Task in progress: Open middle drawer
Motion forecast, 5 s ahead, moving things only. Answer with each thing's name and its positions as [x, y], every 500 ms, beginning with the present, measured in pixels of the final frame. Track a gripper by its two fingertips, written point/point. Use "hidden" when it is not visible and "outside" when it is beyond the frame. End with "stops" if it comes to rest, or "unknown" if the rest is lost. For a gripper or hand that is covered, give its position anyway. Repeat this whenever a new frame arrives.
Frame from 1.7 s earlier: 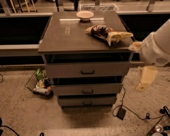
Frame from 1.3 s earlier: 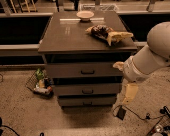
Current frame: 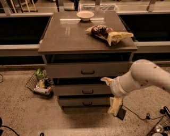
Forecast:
robot gripper: [101, 79]/[109, 113] [96, 85]/[102, 115] [95, 89]/[100, 117] [96, 89]/[101, 115] [99, 86]/[103, 110] [100, 84]/[104, 107] [100, 82]/[105, 105] [98, 82]/[102, 104] [95, 81]/[100, 103] [93, 81]/[98, 102] [92, 82]/[96, 101]

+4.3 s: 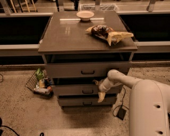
gray drawer with black handle: [87, 86] [87, 86] [87, 87] [88, 89] [88, 91] stops
robot gripper: [93, 81]/[99, 102] [92, 82]/[97, 101] [92, 84]/[94, 99] [91, 88]/[93, 96] [92, 91]/[93, 97] [91, 92]/[93, 98] [91, 90]/[93, 97] [90, 84]/[96, 103] [89, 83]/[97, 105] [87, 88]/[95, 109] [86, 91]/[91, 110]

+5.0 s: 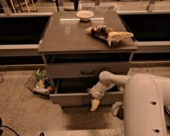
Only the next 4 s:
gray drawer with black handle: [88, 91] [88, 94] [88, 96] [88, 96] [88, 97] [89, 99] [89, 100] stops
robot gripper: [86, 91]/[91, 110] [86, 97]/[89, 107] [85, 100]/[88, 107] [84, 101]/[86, 107] [81, 102]/[83, 109] [79, 106]/[81, 114] [79, 108]/[81, 115] [79, 105]/[84, 120] [79, 102]/[87, 125]

